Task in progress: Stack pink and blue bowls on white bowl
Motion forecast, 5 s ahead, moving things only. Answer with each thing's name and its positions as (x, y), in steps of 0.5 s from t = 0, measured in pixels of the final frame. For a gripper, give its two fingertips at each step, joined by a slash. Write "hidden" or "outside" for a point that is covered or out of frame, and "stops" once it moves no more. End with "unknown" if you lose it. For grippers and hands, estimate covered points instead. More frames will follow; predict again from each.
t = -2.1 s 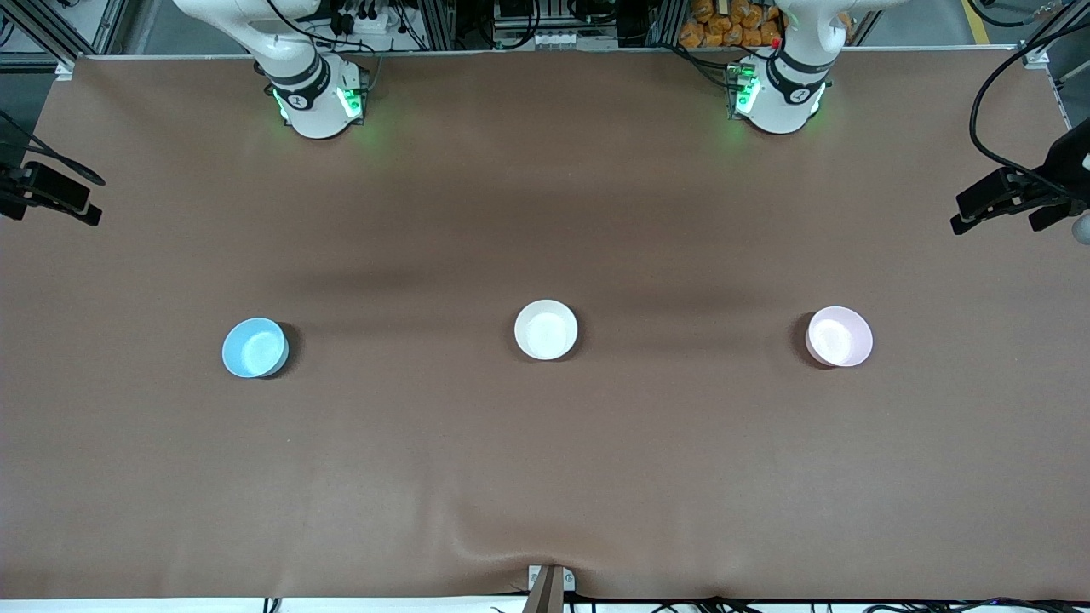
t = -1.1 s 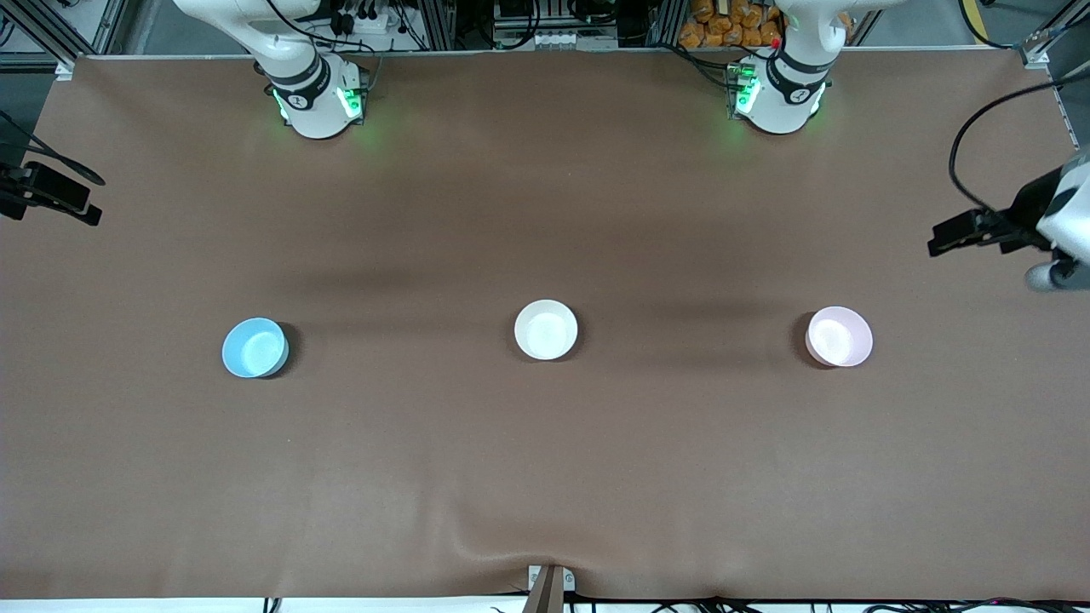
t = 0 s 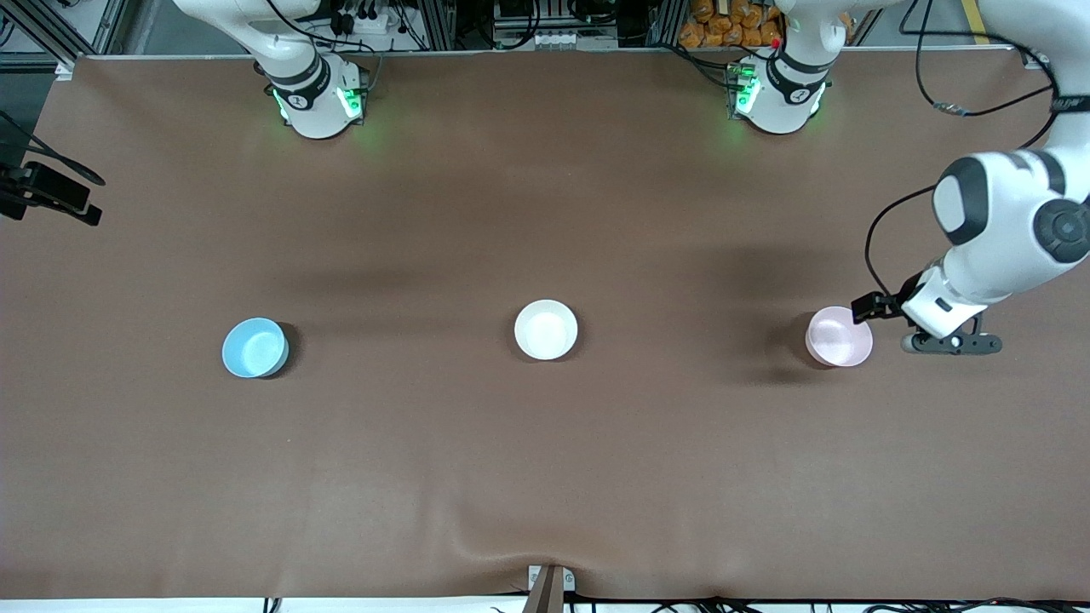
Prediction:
pink bowl: (838, 337) (838, 337) (838, 337) (839, 339) (752, 338) (665, 338) (587, 336) (545, 328) stops
robot's left gripper: (858, 322)/(908, 323) (850, 338)/(894, 342) (858, 341)/(885, 343) (870, 346)/(872, 346) (840, 365)/(841, 365) (722, 354)/(724, 353) (609, 328)/(611, 327) (575, 322)/(576, 322) stops
robot's right gripper: (27, 213)/(96, 219) (27, 213)/(96, 218) (32, 217)/(101, 222) (81, 277)/(143, 282) (106, 341)/(164, 345) (141, 352)/(195, 356) (151, 364)/(201, 366) (157, 354)/(204, 357) (183, 334)/(225, 339) (200, 326)/(240, 336) (216, 330)/(246, 339)

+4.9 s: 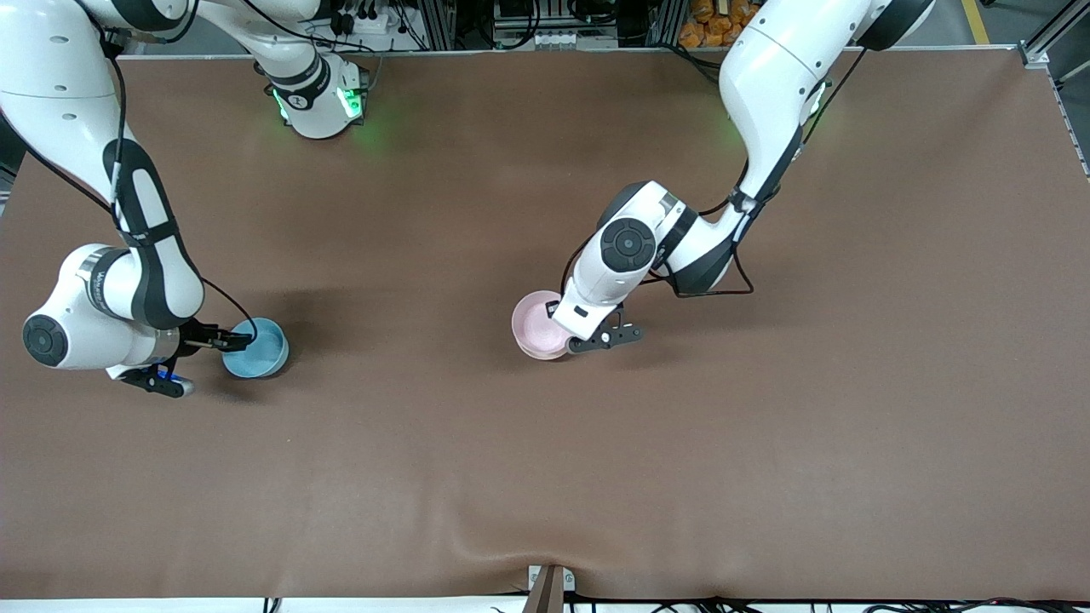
blue bowl: (255, 347) (253, 353) (261, 359) (308, 354) (394, 340) (479, 326) (526, 320) (533, 322) (539, 324) stops
robot's left gripper: (571, 317)/(572, 317) (570, 323)/(572, 322) (558, 334)/(592, 326) (616, 354)/(664, 341) (718, 383)/(771, 376) (801, 363)/(859, 358) (909, 281)/(980, 273) (941, 225)/(1015, 217) (995, 212)/(1075, 209) (988, 220)/(1067, 218) (975, 218)/(1053, 217)
robot's right gripper: (214, 328)/(247, 337) (232, 342)/(235, 344) (237, 350)/(239, 351) (285, 357)/(286, 357) (397, 340)/(399, 340) (476, 323)/(478, 324) (511, 308)/(513, 309) (516, 315)/(517, 315) (516, 318)/(518, 319) (515, 321)/(519, 322) (494, 322)/(529, 328)

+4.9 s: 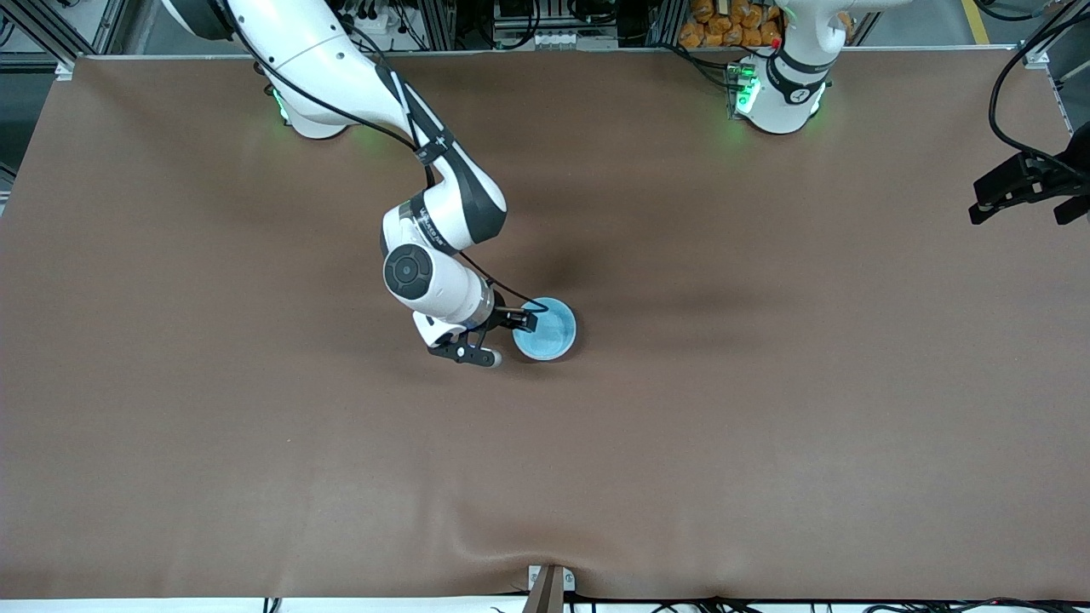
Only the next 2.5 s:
robot's right gripper: (497, 321)/(529, 327) (425, 337)/(469, 344) (244, 312)/(296, 312) (112, 259)/(172, 256) (74, 235)/(138, 235) (48, 228)/(115, 229)

